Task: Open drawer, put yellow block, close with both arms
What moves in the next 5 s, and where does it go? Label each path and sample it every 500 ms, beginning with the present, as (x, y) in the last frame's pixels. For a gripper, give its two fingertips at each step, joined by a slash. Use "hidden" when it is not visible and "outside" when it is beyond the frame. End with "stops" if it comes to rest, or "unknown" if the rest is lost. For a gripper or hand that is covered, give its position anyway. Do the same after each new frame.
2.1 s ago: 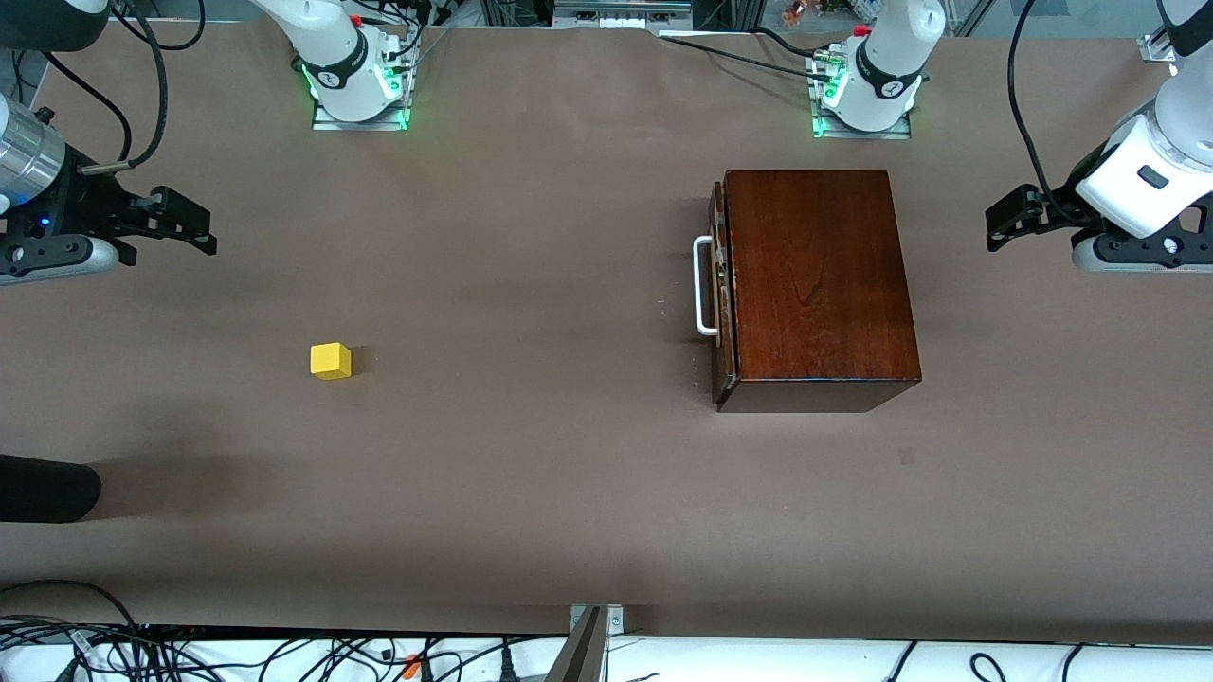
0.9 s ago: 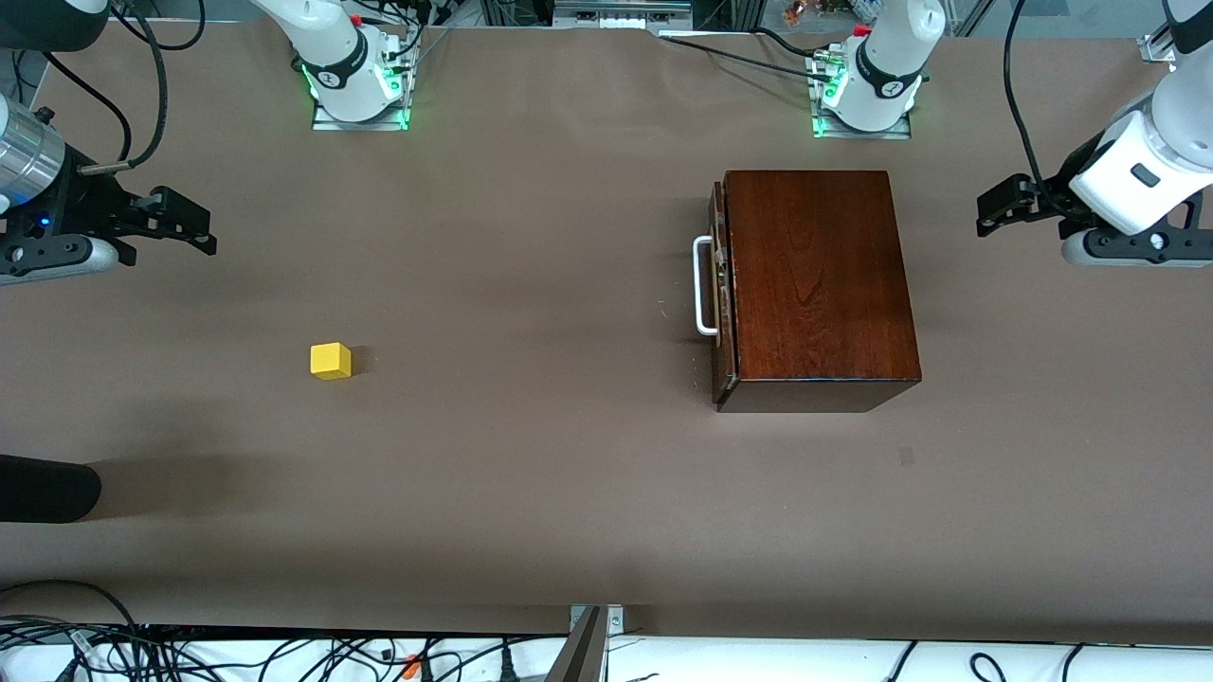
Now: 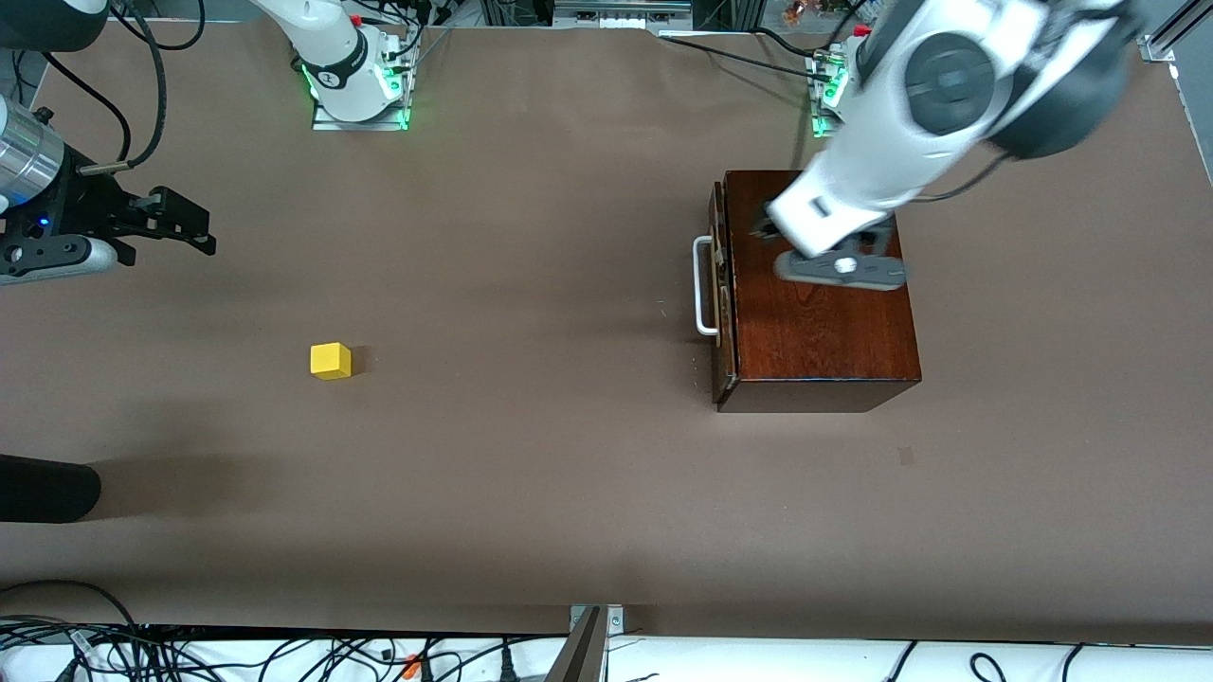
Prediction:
wooden drawer with white handle: (796, 288) (796, 288) (796, 288) (796, 288) (796, 288) (796, 288) (796, 288) (795, 288) (782, 288) (769, 288) (756, 288)
robot's left gripper: (766, 238)/(834, 245) (657, 269)/(718, 274) (642, 282)/(698, 279) (641, 287)/(696, 282) (646, 285)/(699, 280) (650, 287)/(702, 281) (649, 290)/(701, 285) (648, 292)/(700, 286) (629, 296)/(681, 290) (605, 294)/(657, 289) (603, 293)/(656, 288)

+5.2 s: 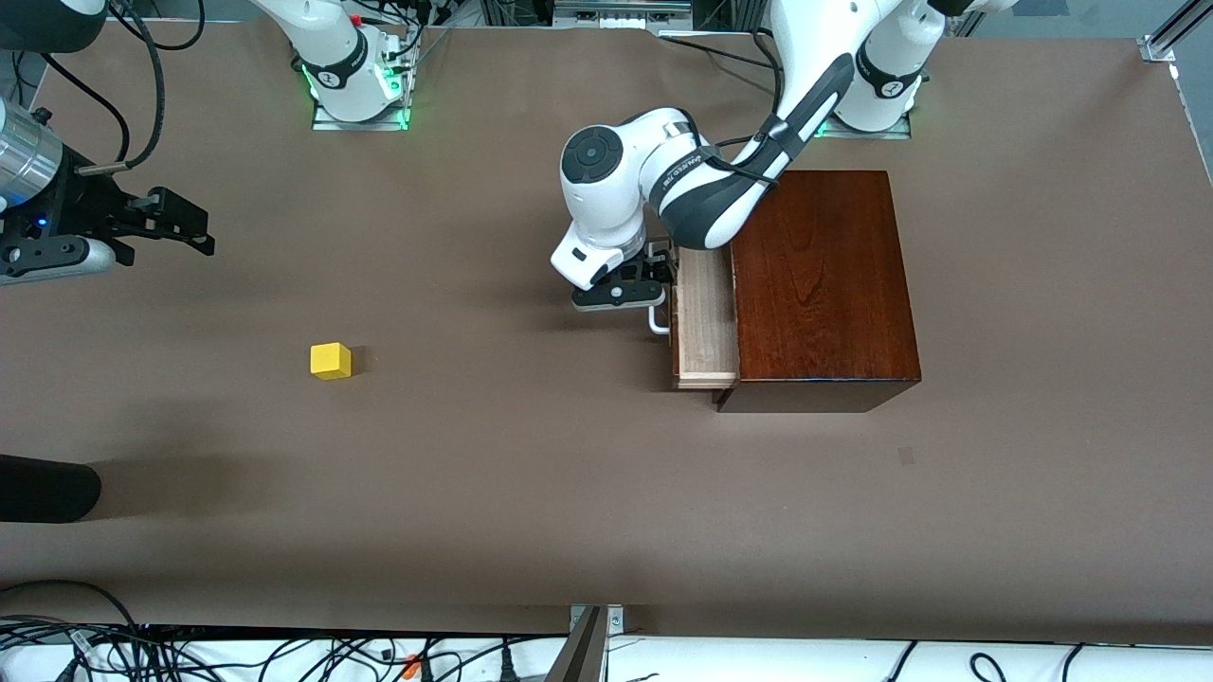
yellow block: (330, 360) (330, 360) (330, 360) (330, 360) (330, 360) (330, 360) (330, 360) (330, 360) (331, 364) (383, 359) hidden
robot's left gripper: (601, 293)/(653, 288) (606, 289)/(661, 283) (691, 281)/(758, 280) (865, 273)/(940, 284) (980, 238)/(1060, 251) (998, 241)/(1074, 248) (997, 233)/(1073, 235) stops
robot's right gripper: (136, 258)/(210, 249) (136, 258)/(210, 249) (136, 258)/(209, 249) (135, 259)/(209, 250) (177, 300)/(243, 292) (222, 339)/(281, 330) (278, 363)/(329, 356) (299, 365)/(347, 359) (313, 365)/(341, 362) (345, 366)/(373, 354) (483, 331)/(508, 306)

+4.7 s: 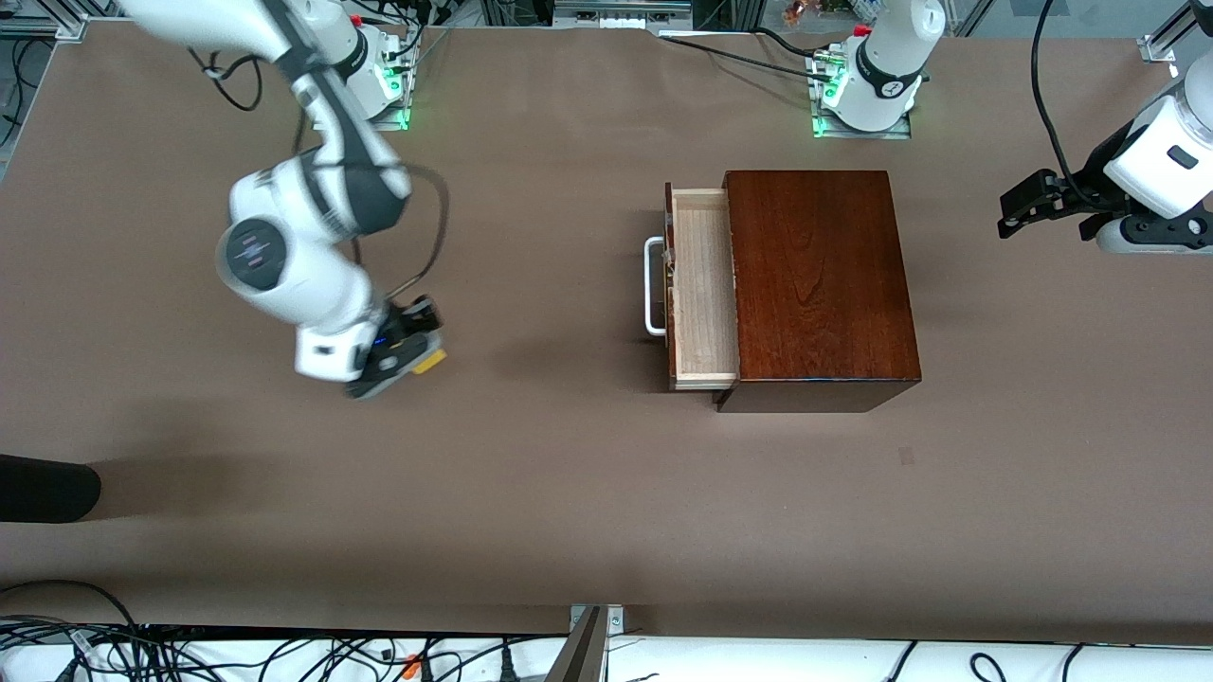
yellow block: (425, 352) hidden (675, 231) (691, 237) (701, 254) (696, 268) stops
robot's left gripper: (1003, 231)/(1079, 232) (1003, 230)/(1079, 231) (1003, 230)/(1079, 231) (1003, 230)/(1079, 231) (1003, 230)/(1079, 231) (1003, 230)/(1079, 231) (1003, 228)/(1078, 229) (999, 227)/(1075, 229) (985, 184)/(1057, 202) (892, 186)/(938, 234) (751, 208)/(772, 270)
robot's right gripper: (402, 360)/(430, 341) (558, 303)/(579, 274) (673, 240)/(683, 212) (691, 252)/(697, 226) (703, 265)/(706, 239) (697, 278)/(697, 253) (693, 286)/(693, 252) (676, 288)/(682, 242) (511, 314)/(553, 259) (310, 318)/(378, 270) (220, 242)/(294, 219)

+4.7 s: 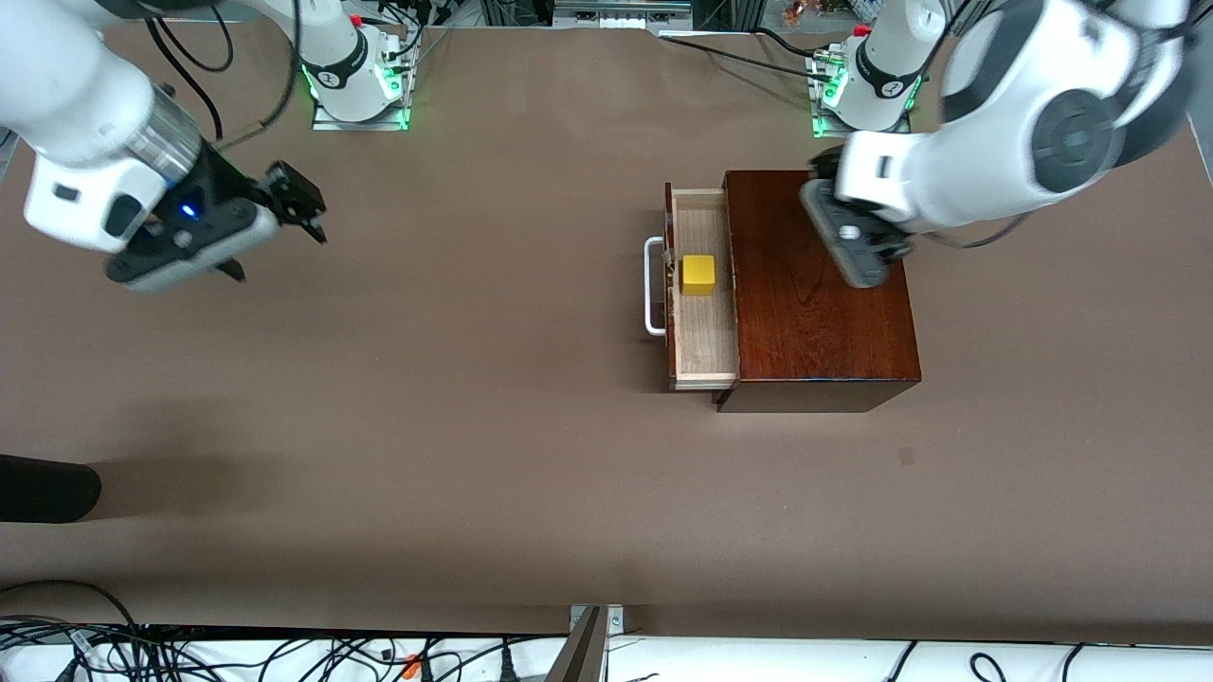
wooden drawer with white handle: (747, 288) (747, 288) (748, 288) (758, 288) (768, 288) (795, 288) (806, 288) stops
robot's left gripper: (816, 188)/(850, 245) (686, 218)/(698, 281) (616, 247)/(615, 302) (631, 265)/(627, 316) (654, 264)/(649, 315) (693, 266)/(689, 318) (698, 268)/(695, 321) (679, 248)/(695, 303) (829, 231)/(884, 278) (951, 241)/(1024, 272) (1013, 270)/(1091, 274)
robot's right gripper: (248, 278)/(322, 242) (191, 242)/(261, 230) (158, 251)/(231, 245) (146, 250)/(222, 244) (147, 260)/(223, 255) (150, 270)/(226, 264) stops

